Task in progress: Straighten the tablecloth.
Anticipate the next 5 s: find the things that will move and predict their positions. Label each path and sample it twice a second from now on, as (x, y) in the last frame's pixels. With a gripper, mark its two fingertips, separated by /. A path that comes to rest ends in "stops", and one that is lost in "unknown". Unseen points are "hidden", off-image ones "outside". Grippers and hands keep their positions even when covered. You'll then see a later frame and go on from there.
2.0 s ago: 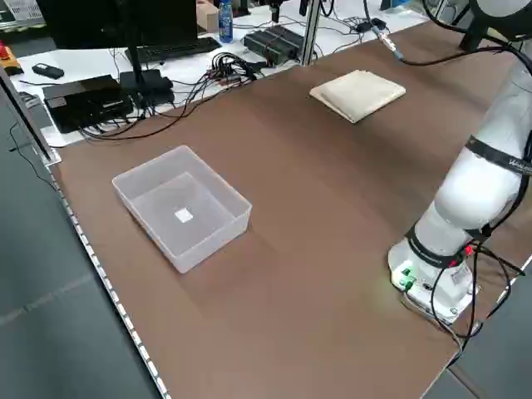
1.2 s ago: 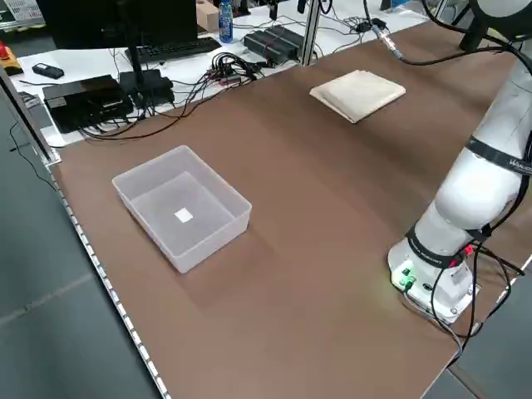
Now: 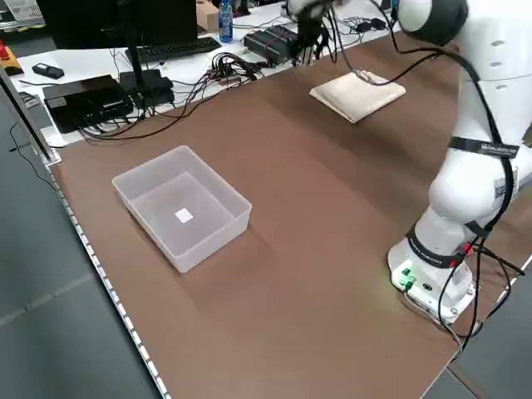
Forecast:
left gripper: (294, 64)/(318, 58) (301, 74)/(319, 68) (308, 84)/(320, 79) (315, 94)/(321, 89) (315, 94)/(320, 90) (316, 94)/(319, 91) (316, 94)/(318, 92) (320, 97)/(323, 96) (324, 95)/(327, 94) (333, 92)/(335, 91) (350, 94)/(353, 94)

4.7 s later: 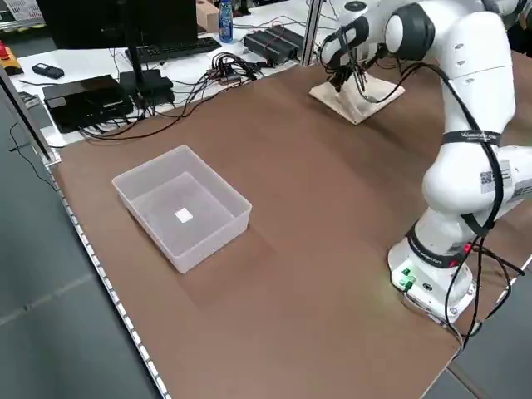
cream tablecloth: (357, 96) (358, 96) (359, 97) (368, 98) (377, 99) (381, 103) (383, 108) stops
left gripper: (338, 91)/(340, 91) (359, 96)/(362, 96) (381, 101)/(383, 101) (392, 106)/(404, 103) (404, 111)/(424, 105) (405, 116)/(424, 111) (399, 114)/(416, 110) (375, 87)/(395, 82) (352, 61)/(374, 55) (327, 36)/(351, 29) (298, 21)/(324, 15)
right gripper: (358, 75)/(361, 75) (358, 75)/(361, 75) (358, 75)/(361, 75) (358, 75)/(361, 75) (358, 75)/(361, 75) (358, 74)/(361, 74) (362, 72)/(364, 72) (379, 64)/(382, 65) (395, 56)/(400, 58) (408, 53)/(413, 55) (404, 68)/(409, 73)

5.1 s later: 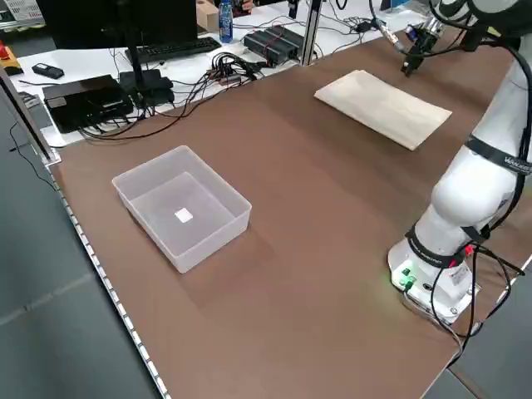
cream tablecloth: (383, 108) (383, 108) (383, 108) (383, 108) (383, 108) (384, 107) (385, 106) (399, 93) (412, 83) (425, 76) (438, 75)
left gripper: (293, 18)/(318, 12) (290, 18)/(316, 12) (288, 19)/(314, 12) (284, 22)/(310, 15) (280, 25)/(307, 17) (278, 25)/(304, 16) stops
right gripper: (403, 72)/(408, 76) (399, 78)/(404, 83) (395, 83)/(399, 89) (394, 85)/(397, 89) (393, 86)/(395, 88) (393, 87)/(396, 88) (395, 88)/(396, 89) (410, 76)/(413, 77) (424, 64)/(427, 65) (437, 51)/(440, 52) (450, 52)/(453, 53)

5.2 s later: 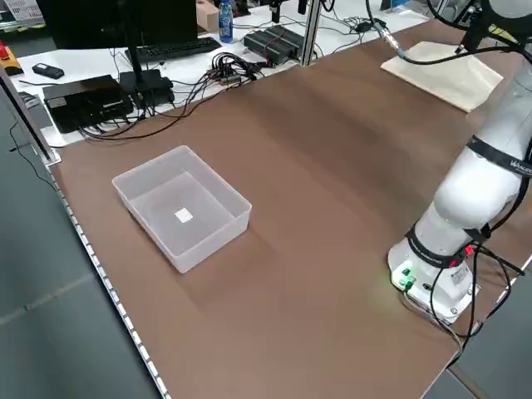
right gripper: (455, 52)/(459, 54) (458, 50)/(464, 54) (460, 49)/(469, 53) (463, 45)/(473, 50) (466, 41)/(476, 46) (466, 43)/(475, 48) (464, 47)/(472, 52) (462, 52)/(469, 56) (461, 58)/(466, 61) (460, 62)/(464, 64) (460, 62)/(463, 64)

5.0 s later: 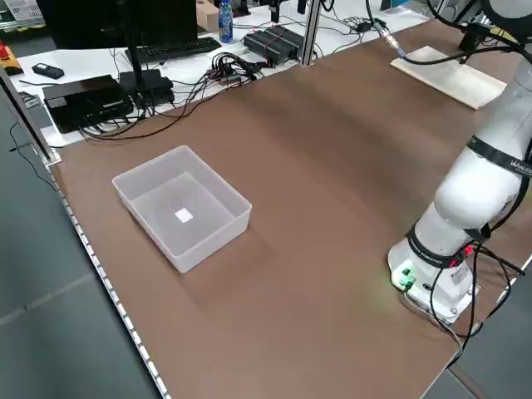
cream tablecloth: (450, 76) (450, 76) (450, 76) (450, 75) (451, 73) (452, 71) (450, 69) (444, 68) (441, 69) (429, 85) (418, 101)
right gripper: (460, 62)/(463, 64) (459, 64)/(462, 65) (458, 65)/(461, 65) (458, 63)/(460, 63) (457, 56)/(459, 57) (456, 50)/(458, 50) (450, 45)/(453, 46) (438, 44)/(441, 45) (431, 47)/(433, 47) (417, 55)/(423, 57) (404, 64)/(412, 67)

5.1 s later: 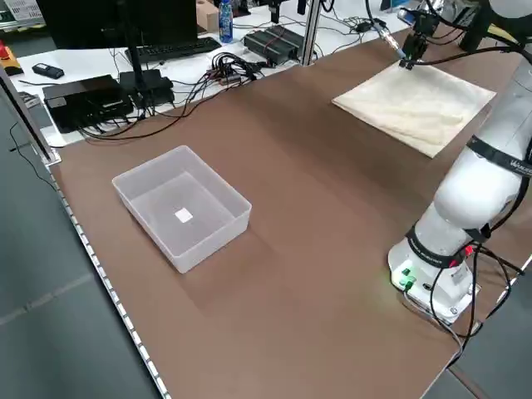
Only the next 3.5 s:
right gripper: (402, 66)/(410, 69) (422, 27)/(432, 31) outside outside outside outside outside outside

